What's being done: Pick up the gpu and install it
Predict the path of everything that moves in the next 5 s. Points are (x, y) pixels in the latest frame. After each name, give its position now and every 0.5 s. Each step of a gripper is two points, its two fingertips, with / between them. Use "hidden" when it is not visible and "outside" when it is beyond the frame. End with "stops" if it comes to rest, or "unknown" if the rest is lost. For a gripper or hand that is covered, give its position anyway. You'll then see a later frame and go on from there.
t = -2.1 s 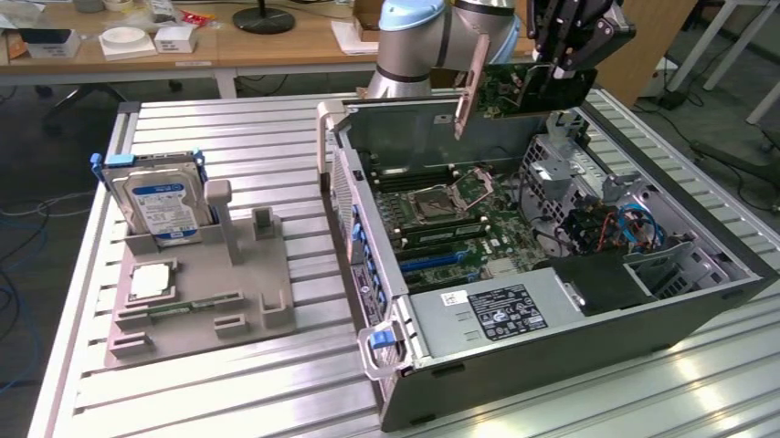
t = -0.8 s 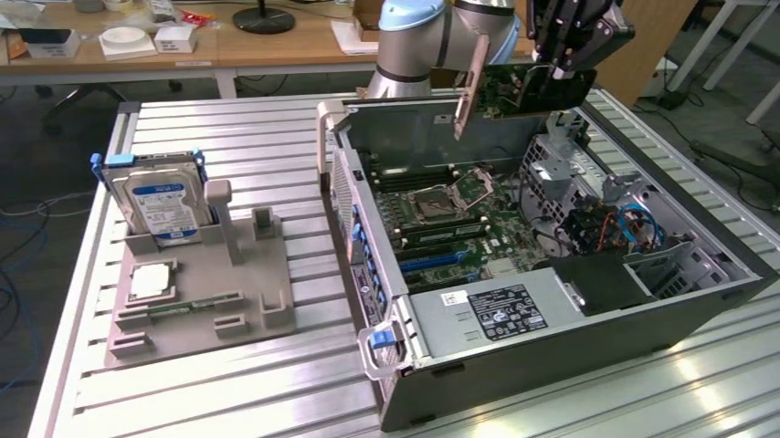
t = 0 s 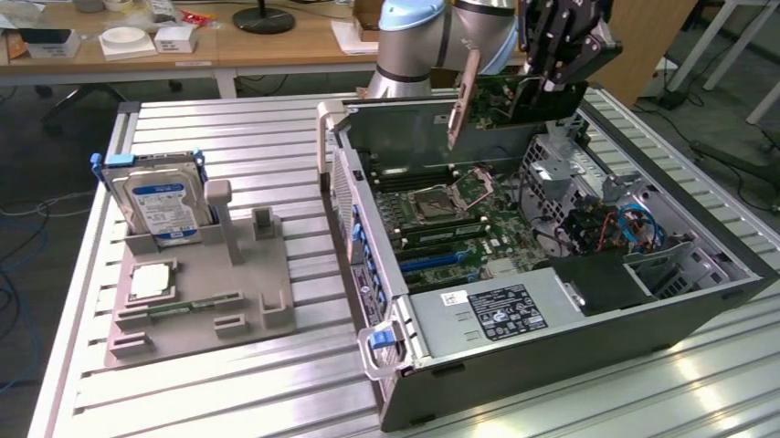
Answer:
green graphics card: (518, 100) (512, 106) (506, 113) (500, 120) (496, 125) stops
gripper: (530, 97)/(538, 105) (522, 103)/(530, 112) (514, 109)/(522, 118) (509, 116)/(517, 125) (506, 122)/(514, 131) stops

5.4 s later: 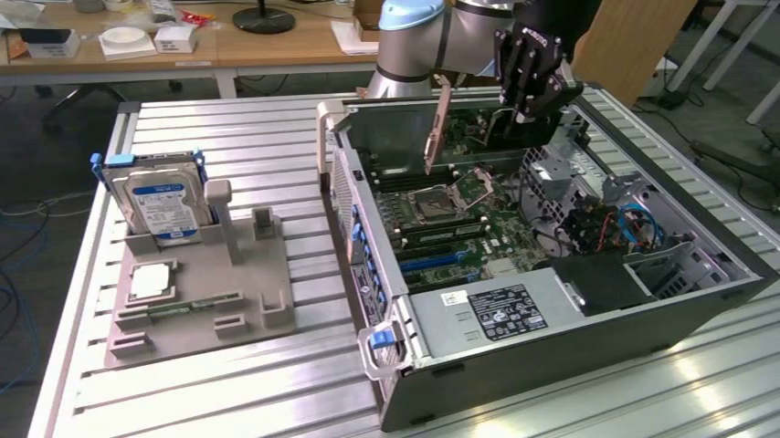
green graphics card: (492, 129) (492, 129) (492, 129) (492, 129) (492, 129) (492, 129) (492, 129) (489, 130) (487, 131) (483, 136) (481, 142)
gripper: (505, 126)/(512, 135) (505, 126)/(512, 135) (505, 126)/(512, 135) (505, 126)/(512, 135) (505, 126)/(512, 135) (505, 126)/(512, 135) (505, 126)/(512, 135) (502, 127)/(509, 135) (498, 127)/(505, 136) (495, 132)/(502, 141) (493, 137)/(500, 146)

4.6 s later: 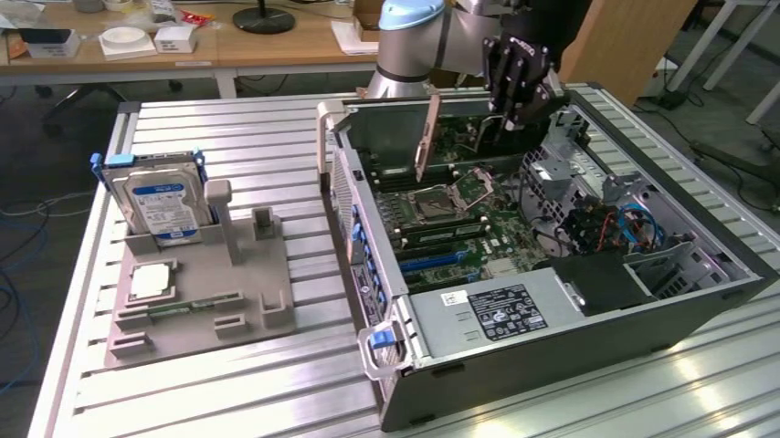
green graphics card: (483, 137) (481, 143) (479, 148) (477, 155) (474, 161) (471, 166) (467, 170) (463, 174) (459, 178) (455, 182) (453, 187)
gripper: (495, 133)/(501, 142) (493, 139)/(499, 147) (491, 144)/(497, 153) (489, 150)/(495, 159) (487, 156)/(493, 165) (484, 161)/(491, 170) (479, 166)/(485, 175) (472, 169)/(478, 177) (465, 172)/(471, 181) (463, 177)/(468, 186) (462, 184)/(468, 193)

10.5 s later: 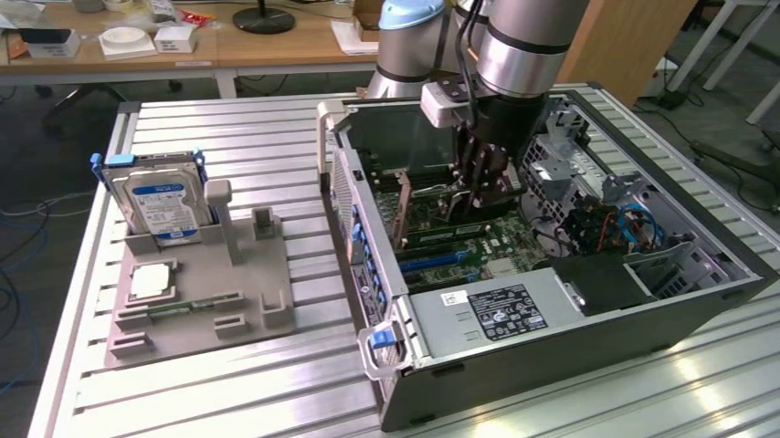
green graphics card: (456, 207) (455, 208) (453, 208) (452, 209) (450, 210) (448, 211) (447, 213) (445, 217) (444, 221) (441, 225) (439, 229)
gripper: (465, 204)/(471, 213) (465, 204)/(471, 213) (465, 204)/(471, 213) (462, 205)/(468, 214) (461, 205)/(466, 215) (459, 206)/(465, 215) (458, 209)/(464, 218) (457, 212)/(462, 222) (455, 218)/(460, 227) (451, 220)/(457, 230) (449, 224)/(455, 233)

